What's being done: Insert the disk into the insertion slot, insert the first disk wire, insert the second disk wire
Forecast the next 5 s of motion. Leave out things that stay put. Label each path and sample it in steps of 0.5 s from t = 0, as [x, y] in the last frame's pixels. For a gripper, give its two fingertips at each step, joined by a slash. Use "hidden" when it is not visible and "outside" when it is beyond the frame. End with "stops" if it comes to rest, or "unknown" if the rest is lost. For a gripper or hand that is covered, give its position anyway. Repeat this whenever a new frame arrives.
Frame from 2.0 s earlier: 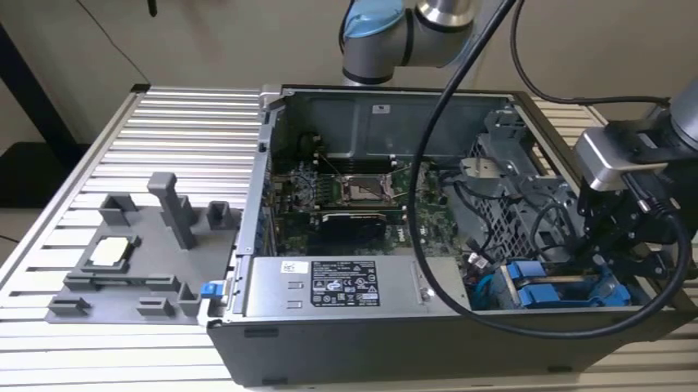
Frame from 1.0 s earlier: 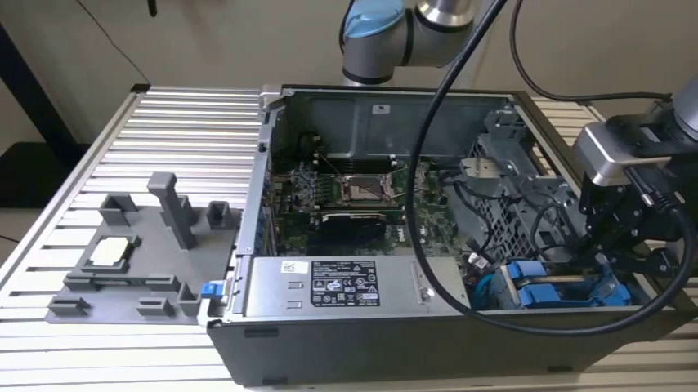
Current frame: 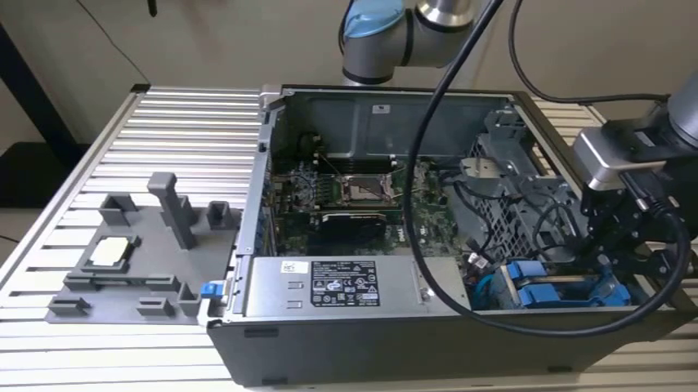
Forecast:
gripper: [588, 252]/[593, 260] [587, 252]/[592, 259] [586, 252]/[590, 259] [584, 253]/[589, 260] [582, 255]/[587, 263] [581, 256]/[586, 264] [582, 250]/[590, 264] [593, 238]/[602, 252] [605, 224]/[614, 239] stops

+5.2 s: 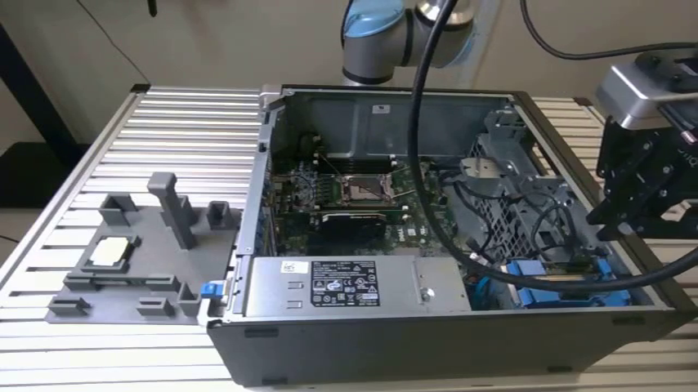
gripper: [602, 219]/[612, 233] [592, 212]/[601, 226] [580, 202]/[587, 216] [568, 194]/[575, 207] [553, 187]/[559, 201] [536, 185]/[542, 198] [522, 184]/[527, 197] [514, 188]/[519, 201] [509, 190]/[514, 203] stops

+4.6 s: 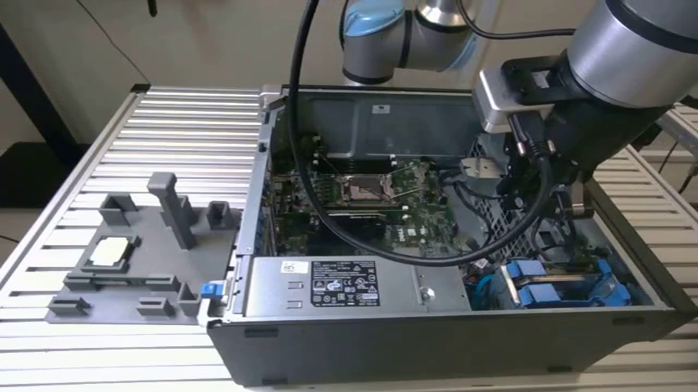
black disk cable: [494, 197] [494, 197] [494, 197] [494, 197] [494, 197] [495, 198] [495, 198] [495, 199] [497, 204] [500, 210] [505, 216]
gripper: [508, 191]/[513, 204] [509, 191]/[513, 204] [508, 191]/[513, 204] [508, 191]/[513, 204] [508, 191]/[513, 204] [508, 191]/[513, 204] [510, 195]/[512, 200] [510, 195]/[512, 200] [512, 203]/[514, 208] [518, 215]/[520, 220] [525, 228]/[528, 232]

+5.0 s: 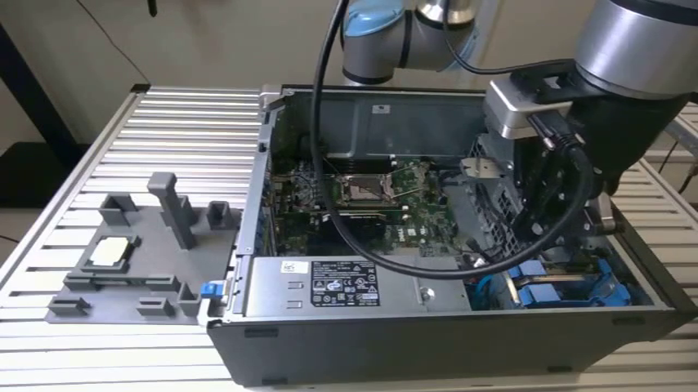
black disk cable: [505, 216] [509, 218] [514, 219] [519, 220] [523, 221] [527, 223] [530, 225] [533, 226] stops
gripper: [525, 228]/[528, 232] [528, 231]/[531, 236] [535, 233]/[538, 238] [545, 236]/[548, 241] [550, 240]/[553, 245] [550, 244]/[554, 249] [554, 248]/[557, 253] [559, 253]/[562, 257] stops

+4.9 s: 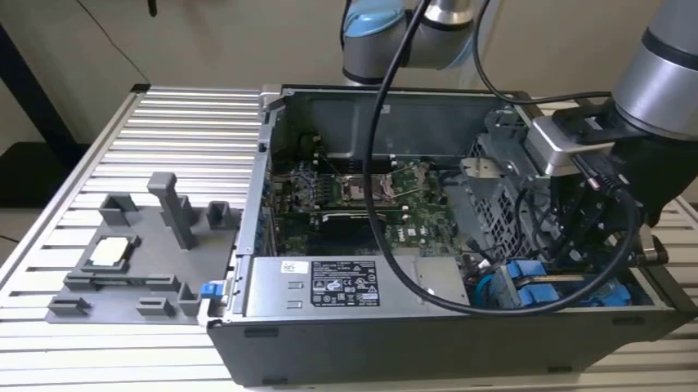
gripper: [563, 254]/[567, 259] [564, 254]/[568, 259] [564, 253]/[567, 258] [563, 253]/[566, 258] [561, 255]/[564, 260] [561, 257]/[564, 261] [561, 258]/[564, 263] [559, 255]/[566, 266] [566, 247]/[573, 259] [576, 235]/[584, 246] [579, 232]/[587, 243]

